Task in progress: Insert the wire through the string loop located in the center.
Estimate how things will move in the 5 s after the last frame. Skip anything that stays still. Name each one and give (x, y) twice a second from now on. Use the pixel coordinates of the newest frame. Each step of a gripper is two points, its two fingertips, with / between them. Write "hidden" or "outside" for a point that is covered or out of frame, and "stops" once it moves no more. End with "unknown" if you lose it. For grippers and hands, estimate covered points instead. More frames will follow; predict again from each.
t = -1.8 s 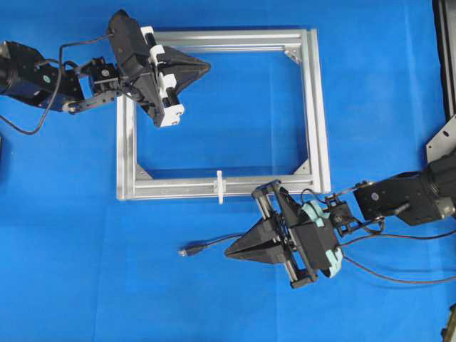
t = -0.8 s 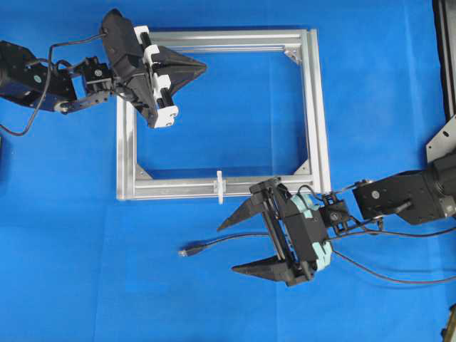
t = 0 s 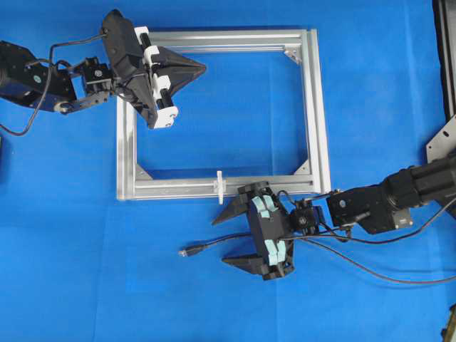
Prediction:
black wire with USB plug: (318, 249) (318, 249) (318, 249) (319, 249) (321, 249) (321, 249) (321, 249) (321, 249) (327, 245) (346, 236) (353, 226)
robot's right gripper: (221, 266)/(213, 224) (217, 250)/(215, 239) (217, 245)/(217, 244) (219, 245)/(219, 244) (223, 247)/(223, 245) (223, 247)/(223, 246) (224, 247)/(223, 246) (224, 247)/(223, 246) (229, 245)/(229, 244) (271, 233)/(270, 232) (284, 228)/(284, 227)

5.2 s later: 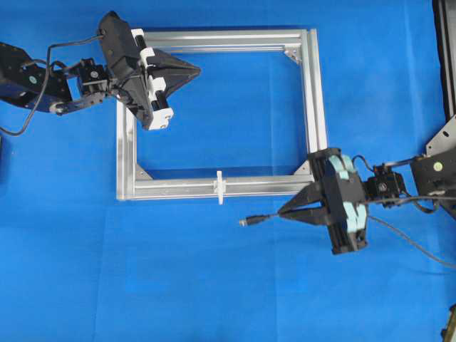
black wire with USB plug: (353, 222) (351, 198) (351, 196) (351, 195) (351, 195) (351, 195) (350, 195) (344, 198) (326, 206) (321, 208) (320, 208)
robot's left gripper: (196, 74)/(197, 77) (195, 75)/(196, 78) (195, 75)/(196, 78) (195, 75)/(196, 78) (195, 75)/(196, 78) (195, 75)/(196, 78) (195, 75)/(196, 78) (195, 75)/(196, 78) (195, 76)/(196, 79) (195, 80)/(197, 83) (191, 138)/(191, 141)
robot's right gripper: (281, 215)/(281, 214) (276, 182)/(276, 181) (276, 179)/(276, 178) (276, 178)/(276, 176) (276, 178)/(276, 177) (276, 178)/(276, 176) (276, 178)/(276, 177) (261, 180)/(261, 179) (228, 182)/(228, 181) (218, 183)/(218, 181) (217, 183)/(217, 182)

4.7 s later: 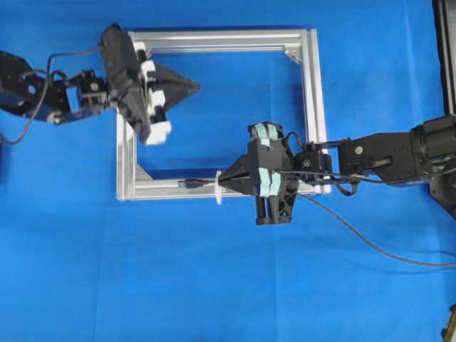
black wire with USB plug: (320, 208) (320, 208) (320, 208) (320, 208) (320, 208) (320, 208) (320, 207) (320, 207) (319, 207) (315, 210) (301, 214)
robot's left gripper: (195, 92)/(196, 95) (188, 164)/(188, 167) (186, 173)/(186, 180) (187, 155)/(187, 201) (197, 162)/(198, 205) (198, 162)/(198, 205) (198, 164)/(198, 203) (194, 181)/(194, 187) (194, 182)/(195, 188) (193, 183)/(193, 188) (158, 177)/(158, 183)
robot's right gripper: (218, 183)/(218, 182) (217, 183)/(217, 182) (218, 183)/(218, 182) (217, 183)/(217, 182) (218, 183)/(218, 182) (218, 183)/(218, 182) (217, 183)/(217, 182) (218, 180)/(218, 179) (218, 204)/(218, 165) (219, 209)/(219, 162) (228, 205)/(228, 157)

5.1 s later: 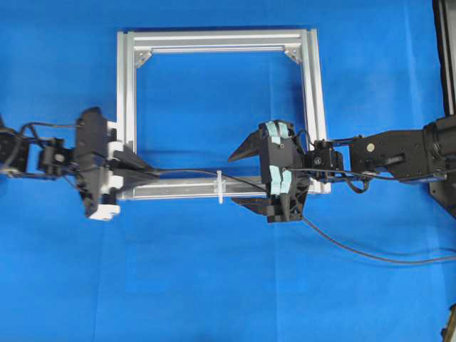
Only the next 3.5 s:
black wire with USB plug: (295, 216) (271, 215) (273, 222) stops
robot's left gripper: (148, 176)/(148, 182) (101, 170)/(101, 176) (104, 174)/(104, 180) (104, 166)/(103, 192) (99, 158)/(98, 199) (100, 154)/(96, 198) (104, 151)/(100, 196) (104, 151)/(100, 196)
robot's right gripper: (229, 204)/(230, 157) (229, 205)/(229, 157) (229, 205)/(229, 157) (229, 205)/(229, 157) (230, 205)/(230, 157) (235, 201)/(234, 150) (238, 200)/(237, 149) (238, 200)/(237, 148)

